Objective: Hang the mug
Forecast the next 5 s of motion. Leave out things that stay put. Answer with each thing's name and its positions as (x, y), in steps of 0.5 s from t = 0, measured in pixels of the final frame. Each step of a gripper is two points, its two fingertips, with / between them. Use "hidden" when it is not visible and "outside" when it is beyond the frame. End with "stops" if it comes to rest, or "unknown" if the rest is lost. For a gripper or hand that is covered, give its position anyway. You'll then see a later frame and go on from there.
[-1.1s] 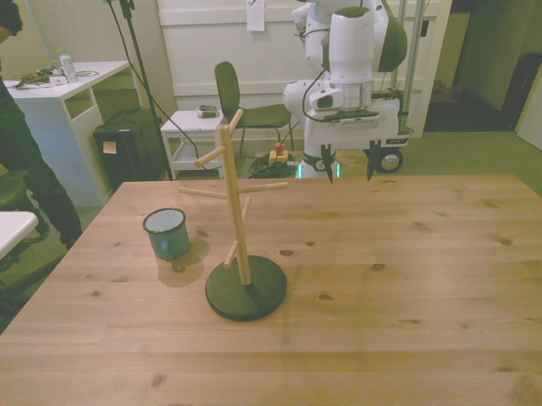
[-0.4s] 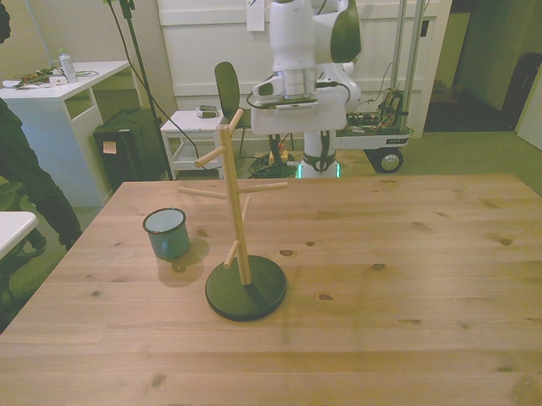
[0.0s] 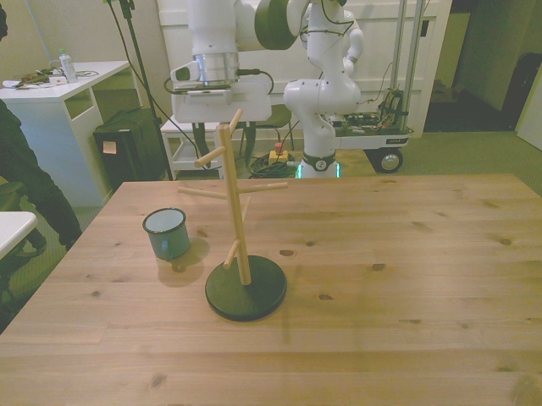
blue enamel mug: (167, 234) (167, 234) (167, 234) (167, 234) (167, 234) (167, 234) (168, 235) (170, 236) (171, 235) (173, 233) (175, 189)
robot gripper: (207, 168)/(246, 168) (171, 183)/(209, 183) (144, 198)/(180, 199) (126, 213)/(160, 214) (128, 227)/(161, 229) (132, 236)/(167, 238) (139, 242)/(170, 242) (148, 244)/(171, 243) (151, 242)/(166, 240) (152, 237)/(158, 236) (155, 188)/(160, 187)

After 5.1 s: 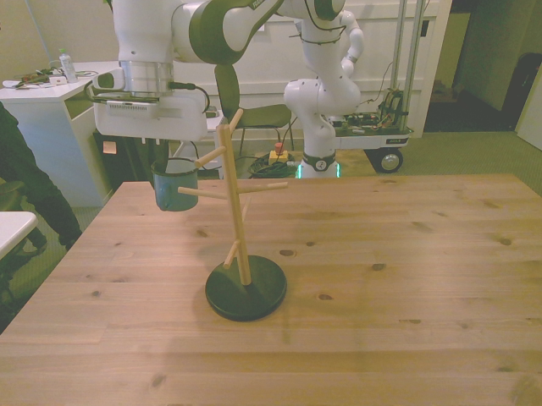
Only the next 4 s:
blue enamel mug: (175, 184) (171, 172) (175, 170) (184, 173) (199, 182) (205, 189) (207, 199) (214, 213) (212, 217)
robot gripper: (155, 183)/(160, 182) (150, 170)/(156, 169) (152, 168)/(158, 168) (160, 172)/(166, 171) (176, 181)/(183, 180) (182, 188)/(192, 186) (174, 187)/(190, 186) (160, 183)/(188, 182) (154, 184)/(195, 184)

